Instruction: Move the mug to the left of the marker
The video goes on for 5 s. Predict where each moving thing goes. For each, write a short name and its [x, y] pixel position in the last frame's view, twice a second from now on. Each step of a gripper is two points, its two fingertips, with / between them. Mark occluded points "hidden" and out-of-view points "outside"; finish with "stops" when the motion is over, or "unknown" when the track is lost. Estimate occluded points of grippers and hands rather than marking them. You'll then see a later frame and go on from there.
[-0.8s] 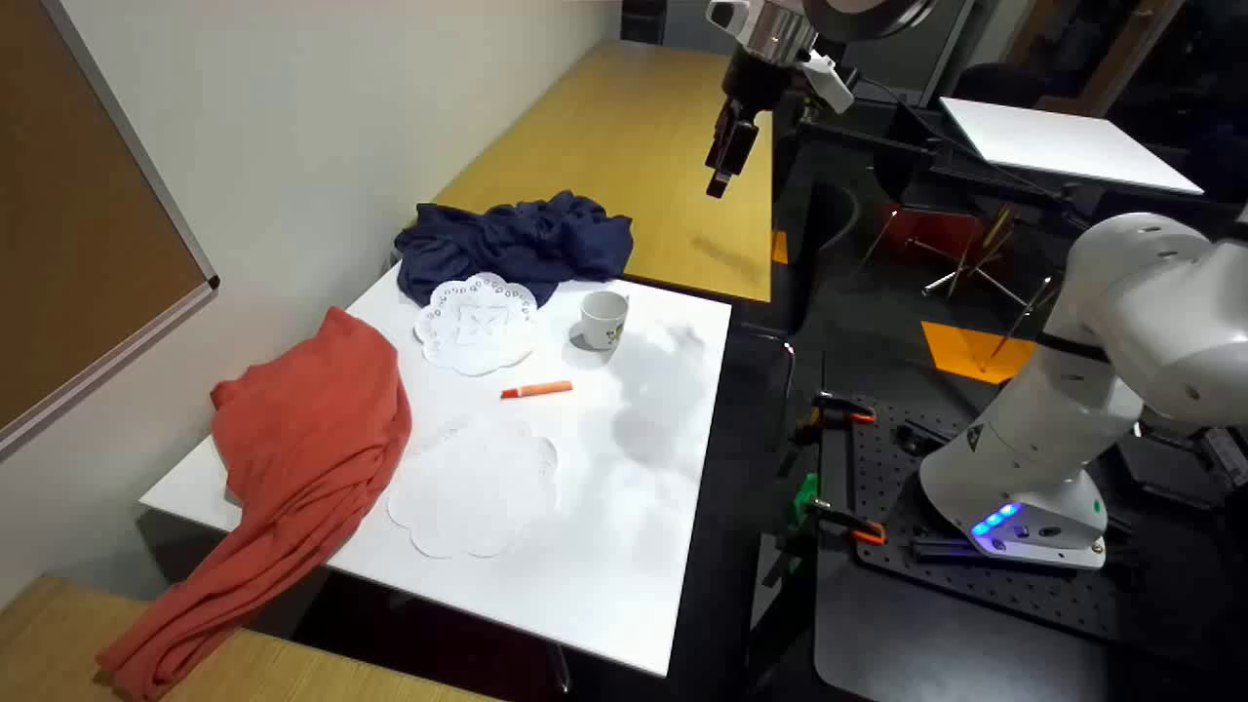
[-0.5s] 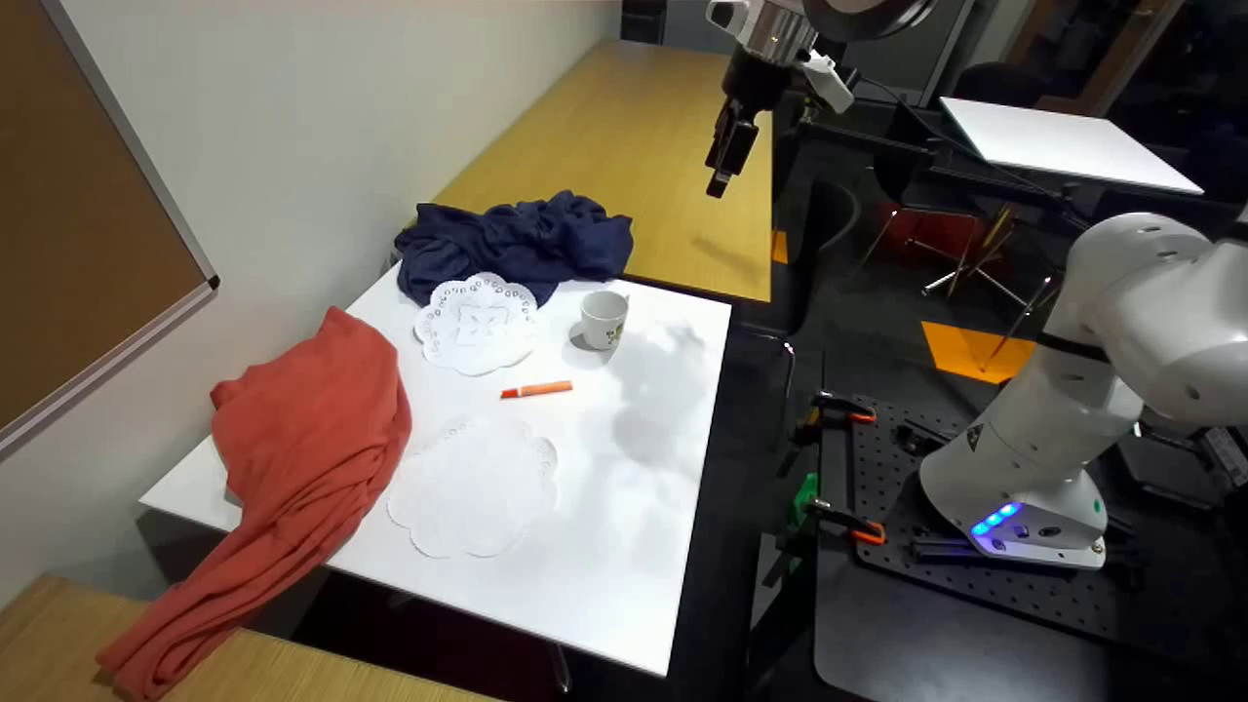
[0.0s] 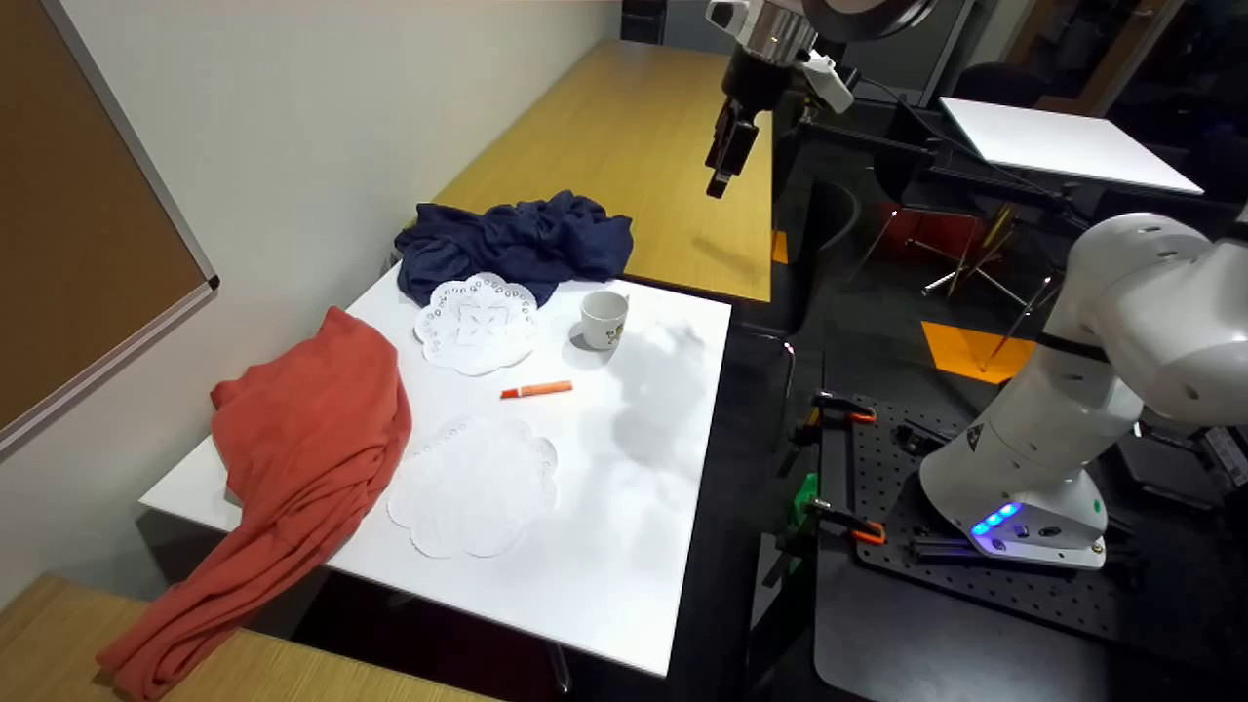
gripper: [709, 166]/[712, 193] [698, 184]/[701, 213] [663, 210]/[664, 241] [633, 244]/[632, 273] [620, 270]/[617, 298] [614, 290]/[609, 318] [606, 305]/[602, 332] [603, 317]/[600, 335] [600, 326]/[599, 330] [599, 323]/[598, 326] [612, 328]/[611, 332]

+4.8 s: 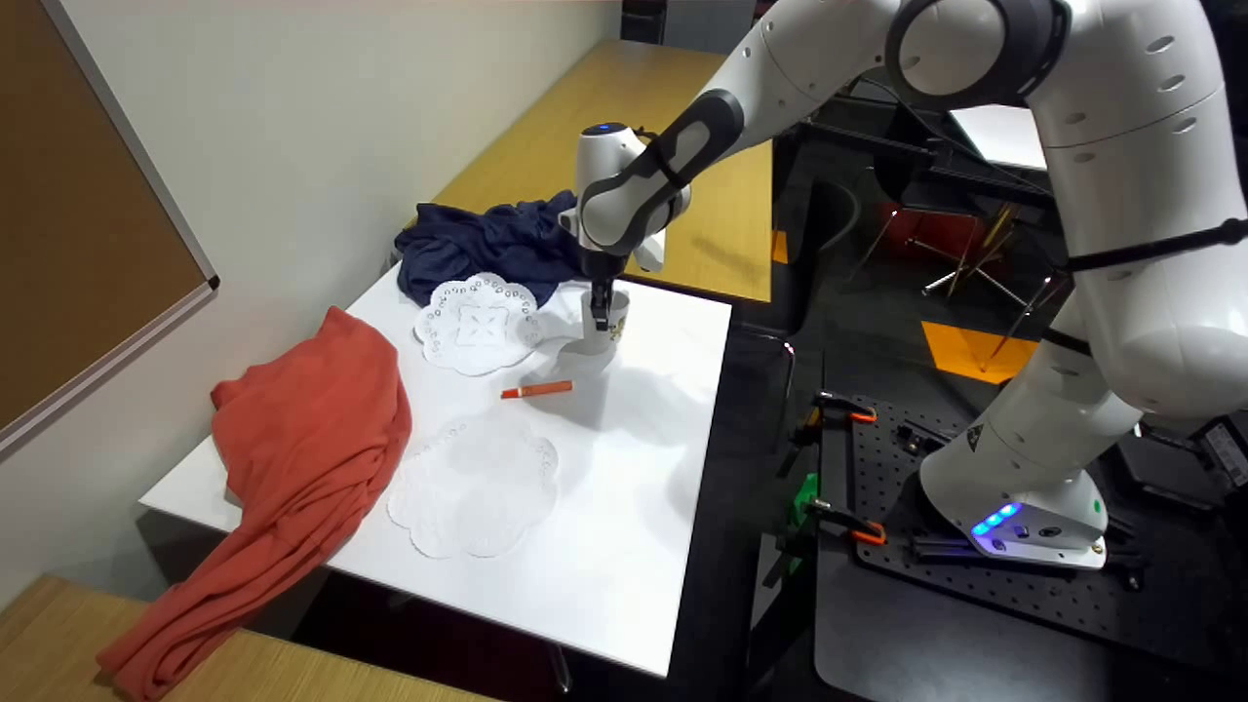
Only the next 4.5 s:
white mug: [605, 314] [621, 340] [632, 367] [607, 397] [593, 410] [578, 422] stops
gripper: [602, 324]/[602, 328] [629, 342]/[629, 345] [640, 376]/[641, 380] [619, 407]/[622, 411] [606, 426]/[609, 430] [595, 433]/[599, 438] [588, 428]/[594, 435] [574, 412]/[599, 439] [567, 373]/[600, 413] [575, 335]/[605, 378]

